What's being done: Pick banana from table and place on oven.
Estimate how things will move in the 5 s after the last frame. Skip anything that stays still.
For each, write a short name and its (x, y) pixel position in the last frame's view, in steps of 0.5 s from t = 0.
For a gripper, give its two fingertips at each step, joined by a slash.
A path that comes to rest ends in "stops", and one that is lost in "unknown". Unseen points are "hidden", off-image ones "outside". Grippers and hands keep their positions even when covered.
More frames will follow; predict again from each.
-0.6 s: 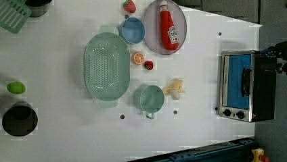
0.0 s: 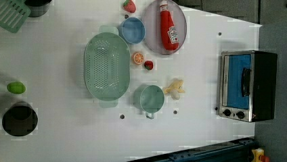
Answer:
peeled toy banana: (174, 89) (174, 89) (174, 89) (174, 91) (173, 92) (174, 90) (175, 88) (192, 82) (234, 84) (266, 85) (278, 87)
black robot gripper: outside outside (202, 90)/(217, 103) (188, 90)/(202, 102) (175, 89)/(187, 101) (171, 87)/(182, 97) (173, 84)/(181, 90) (191, 77)/(198, 83) (235, 78)/(245, 86) outside outside

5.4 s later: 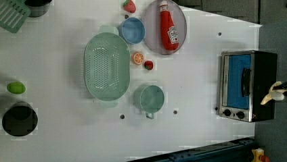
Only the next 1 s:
peeled toy banana: (274, 94) (280, 94) (272, 86)
black robot gripper: (273, 89)/(283, 94) (279, 89)/(286, 96) outside

